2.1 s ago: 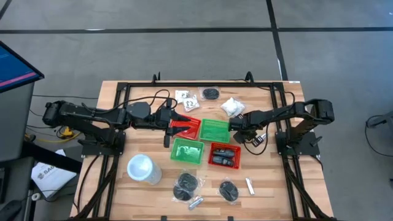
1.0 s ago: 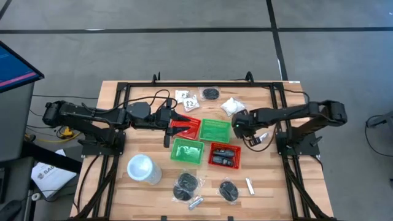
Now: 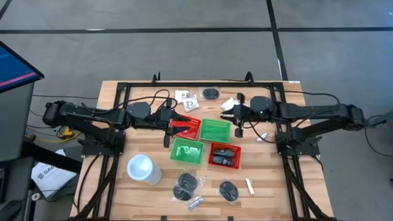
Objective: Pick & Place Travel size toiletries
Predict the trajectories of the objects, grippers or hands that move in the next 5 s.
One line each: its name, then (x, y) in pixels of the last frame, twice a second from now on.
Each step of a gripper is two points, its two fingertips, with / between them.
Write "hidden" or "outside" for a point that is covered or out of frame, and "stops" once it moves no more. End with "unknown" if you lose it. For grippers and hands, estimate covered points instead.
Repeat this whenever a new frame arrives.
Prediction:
silver nail clipper: (223, 114) (213, 118) (212, 119) (212, 119) (211, 120) (208, 122) (207, 122) (205, 122) (201, 122) (196, 122) (191, 121)
robot's left gripper: (191, 121)/(191, 127) (192, 121)/(192, 127) (199, 119)/(199, 125) (207, 119)/(207, 125) (208, 118)/(209, 124) (210, 120)/(211, 125) (210, 122)/(211, 124) (209, 122)/(210, 124) (201, 119)/(201, 121) (192, 123)/(193, 125) (187, 121)/(188, 122)
robot's right gripper: (220, 117)/(220, 115) (210, 120)/(210, 117) (210, 120)/(210, 117) (210, 121)/(210, 119) (207, 123)/(207, 121) (204, 124)/(204, 121) stops

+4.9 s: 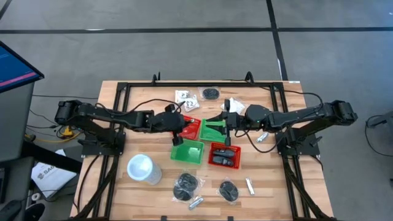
robot's left gripper: (188, 122)/(189, 124) (184, 121)/(184, 123) (183, 123)/(183, 124) (184, 122)/(184, 124) (184, 121)/(185, 124) (184, 110)/(185, 113) (180, 102)/(183, 105) (182, 101)/(185, 104) (181, 96)/(185, 99) (181, 96)/(185, 99) (183, 99)/(185, 100)

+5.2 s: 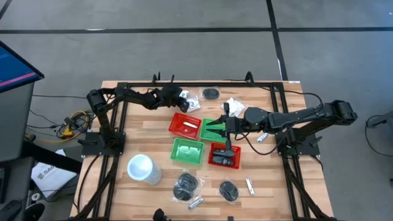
small white plastic packet: (192, 104) (192, 103) (190, 98) (190, 101) (192, 112) (191, 127) (190, 142) (189, 151) (189, 150) (188, 152) (187, 154)
robot's left gripper: (186, 100)/(186, 100) (187, 99)/(187, 99) (189, 94)/(189, 94) (188, 97)/(188, 97) (189, 108)/(189, 108) (190, 125)/(190, 125) (188, 144)/(188, 144) (186, 147)/(186, 147) (186, 147)/(186, 147) (186, 146)/(186, 147) (186, 143)/(186, 144)

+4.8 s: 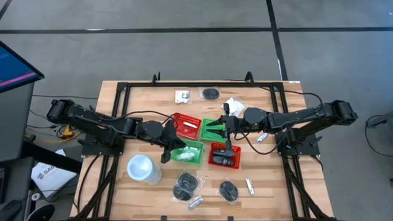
robot's left gripper: (186, 145)/(186, 147) (187, 131)/(187, 133) (185, 112)/(186, 113) (178, 95)/(179, 96) (172, 84)/(174, 85) (171, 84)/(173, 85) (174, 88)/(178, 90) (175, 93)/(179, 96) (177, 97)/(181, 99) stops

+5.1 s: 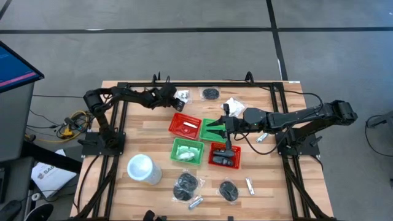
small white plastic packet: (183, 96) (183, 96) (183, 96) (183, 96) (184, 94) (186, 94) (189, 101) (191, 113) (191, 133) (191, 149) (189, 151)
robot's left gripper: (175, 100)/(179, 102) (175, 100)/(180, 102) (175, 100)/(180, 102) (177, 101)/(178, 101) (178, 101)/(178, 101) (181, 95)/(181, 95) (182, 100)/(182, 100) (186, 115)/(186, 115) (186, 135)/(186, 135) (182, 150)/(182, 150) (180, 151)/(180, 151)

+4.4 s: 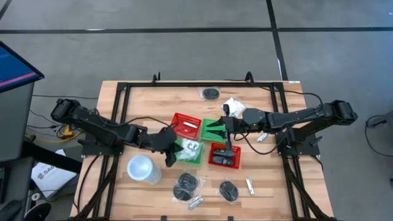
small white plastic packet: (191, 148) (189, 151) (187, 154) (186, 155) (186, 153) (185, 147) stops
robot's left gripper: (183, 149)/(183, 149) (181, 151)/(181, 151) (179, 154)/(179, 155) (178, 156)/(178, 156) (178, 153)/(179, 155) (179, 151)/(180, 154) (177, 161)/(177, 165) (180, 165)/(179, 169) (190, 166)/(189, 170) (190, 177)/(189, 182) (186, 182)/(184, 186)

